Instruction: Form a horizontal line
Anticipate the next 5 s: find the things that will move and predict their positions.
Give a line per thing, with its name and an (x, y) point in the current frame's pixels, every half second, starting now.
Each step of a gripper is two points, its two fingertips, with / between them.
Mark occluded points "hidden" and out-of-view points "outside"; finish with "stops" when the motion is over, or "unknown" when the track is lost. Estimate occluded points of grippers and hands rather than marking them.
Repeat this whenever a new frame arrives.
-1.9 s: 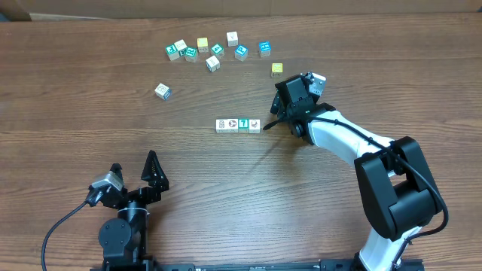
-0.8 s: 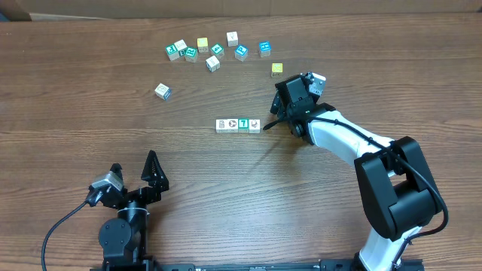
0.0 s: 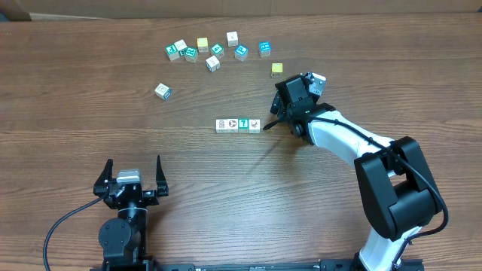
robot's right gripper: (284, 100)/(315, 111) (284, 100)/(315, 111) (284, 100)/(315, 111) (284, 100)/(315, 111) (284, 100)/(315, 111) (284, 100)/(315, 111) (284, 100)/(315, 111) (284, 100)/(315, 111) (287, 79)/(320, 93) (319, 45)/(354, 66) (366, 35)/(397, 61)

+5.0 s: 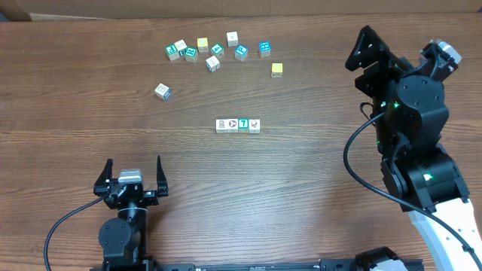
robot's right gripper: (366, 35)/(397, 61) (349, 68)/(383, 91) (362, 124)/(393, 144) (395, 140)/(419, 159) (414, 139)/(433, 150) (402, 138)/(421, 150) (389, 140)/(409, 154) (384, 142)/(405, 158) stops

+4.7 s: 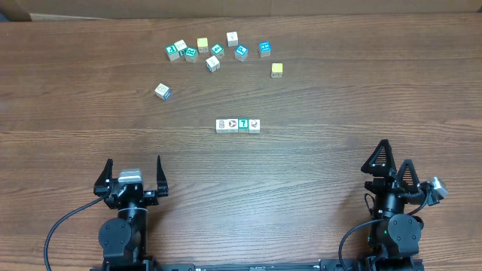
robot's right gripper: (385, 143)/(407, 160) (385, 143)/(407, 160) (385, 143)/(407, 160) (376, 144)/(409, 158) (351, 150)/(394, 149) (340, 154)/(382, 147) stops

